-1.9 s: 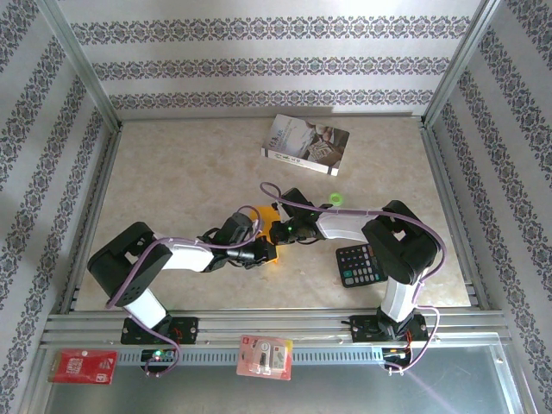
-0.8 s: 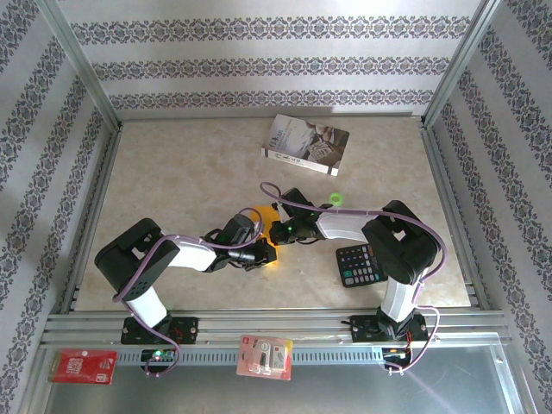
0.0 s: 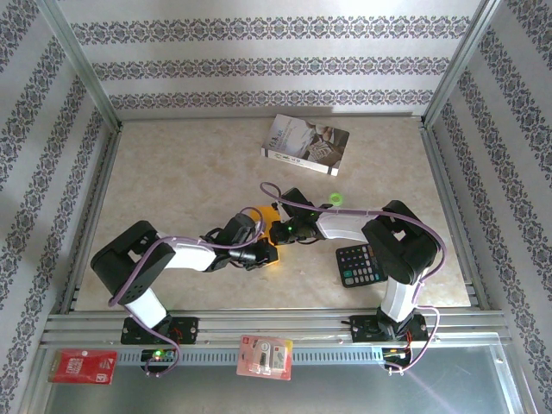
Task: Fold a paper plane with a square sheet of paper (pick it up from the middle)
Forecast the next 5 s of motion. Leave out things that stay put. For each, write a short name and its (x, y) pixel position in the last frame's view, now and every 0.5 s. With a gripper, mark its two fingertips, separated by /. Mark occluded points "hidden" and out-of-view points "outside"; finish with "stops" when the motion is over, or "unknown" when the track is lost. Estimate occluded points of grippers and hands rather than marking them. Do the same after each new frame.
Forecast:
robot's left gripper: (278, 259)/(279, 258) (278, 258)/(280, 258) (274, 255)/(275, 254) (270, 249)/(271, 248) (266, 248)/(268, 247) (263, 240)/(266, 238) (262, 233)/(265, 231) (262, 237)/(265, 235) stops

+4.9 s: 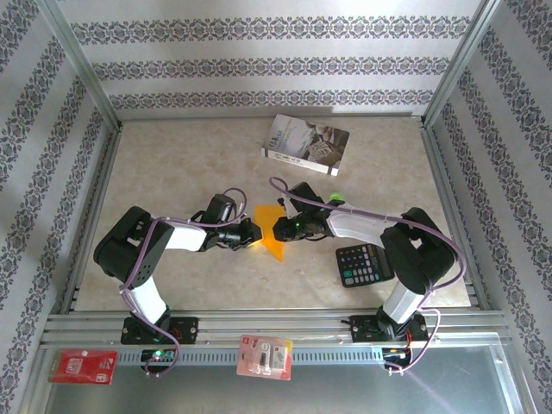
robot's right gripper: (277, 235)/(281, 234) (274, 245)/(279, 243) (269, 252)/(273, 250) (271, 252)/(273, 252) (275, 254)/(276, 254) (278, 264)/(278, 264) (276, 260)/(276, 260) (271, 253)/(271, 253) (281, 264)/(281, 264) (270, 250)/(270, 250) (274, 254)/(274, 254)

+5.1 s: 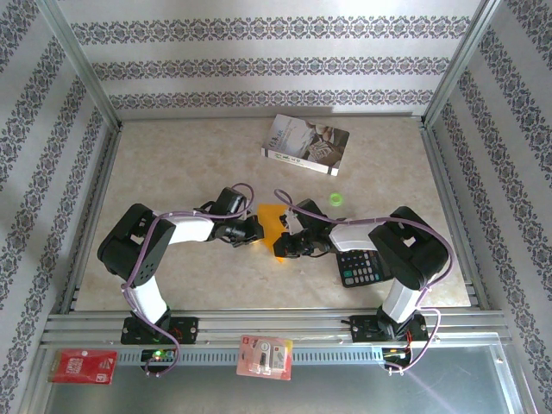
orange folded paper: (272, 229) (272, 229) (273, 229) (273, 229) (273, 229) (273, 229) (273, 231) (274, 235) (275, 238) stops
robot's left gripper: (263, 237)/(263, 237) (267, 233)/(267, 233) (273, 245)/(273, 245) (272, 243)/(272, 243) (267, 237)/(267, 237) (259, 225)/(259, 225) (248, 216)/(250, 215) (243, 236)/(250, 232) (254, 243)/(263, 238) stops
robot's right gripper: (274, 254)/(274, 254) (274, 254)/(274, 254) (274, 254)/(275, 254) (276, 254)/(276, 254) (276, 254)/(276, 254) (277, 254)/(277, 254) (278, 258)/(278, 258) (280, 248)/(281, 248) (286, 249)/(286, 249) stops

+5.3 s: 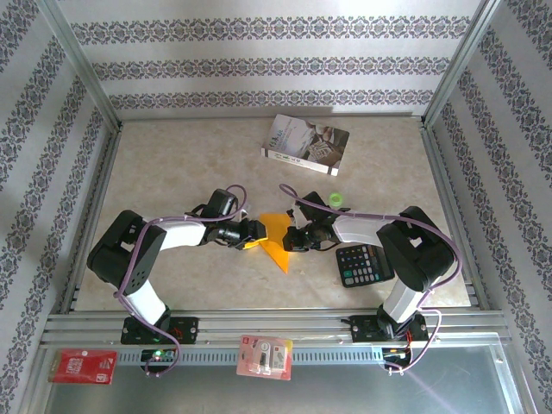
robot's right gripper: (285, 248)/(285, 248) (286, 248)/(286, 248) (284, 245)/(290, 244) (270, 255)/(281, 250) (265, 259)/(276, 254) (264, 260)/(276, 254) (268, 257)/(277, 252) (270, 256)/(277, 252) (273, 254)/(277, 252) stops

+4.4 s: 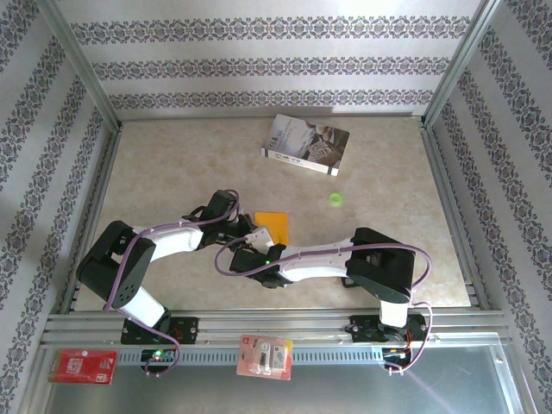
robot's left gripper: (263, 239)/(263, 239) (263, 239)/(263, 239) (262, 241)/(262, 241) (255, 242)/(261, 237) (242, 235)/(248, 230) (253, 244)/(258, 240) (266, 244)/(267, 244) stops
robot's right gripper: (273, 254)/(279, 250) (274, 253)/(278, 250) (277, 251)/(277, 251) (282, 251)/(282, 251) (279, 257)/(279, 257) (281, 257)/(281, 257) (286, 256)/(286, 256) (287, 255)/(287, 255) stops

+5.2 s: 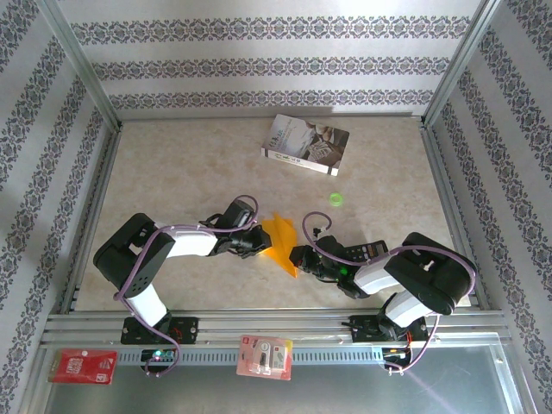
robot's left gripper: (269, 247)/(271, 246) (281, 230)/(282, 230) (286, 235)/(287, 234) (286, 237)/(287, 236) (285, 238)/(286, 238) (284, 237)/(285, 237) (280, 234)/(283, 233) (289, 232)/(291, 231) (288, 236)/(290, 235) (283, 238)/(285, 237) (283, 238)/(285, 237)

